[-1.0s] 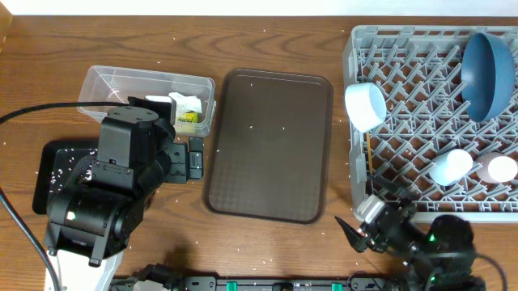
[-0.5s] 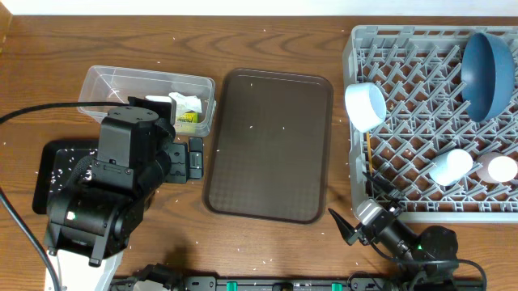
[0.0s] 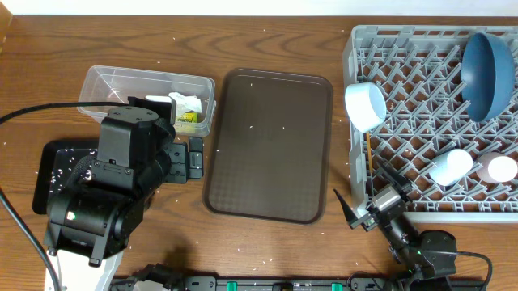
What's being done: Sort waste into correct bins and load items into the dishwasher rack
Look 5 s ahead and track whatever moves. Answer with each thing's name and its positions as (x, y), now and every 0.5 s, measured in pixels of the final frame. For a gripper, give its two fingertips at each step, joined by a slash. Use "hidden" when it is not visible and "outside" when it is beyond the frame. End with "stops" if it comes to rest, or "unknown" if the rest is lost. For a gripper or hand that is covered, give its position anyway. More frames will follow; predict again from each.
robot's left gripper: (146, 141)/(197, 143) (146, 141)/(197, 143) (145, 141)/(196, 143) (141, 140)/(194, 155) (157, 166)/(204, 179) (172, 163)/(213, 175) stops

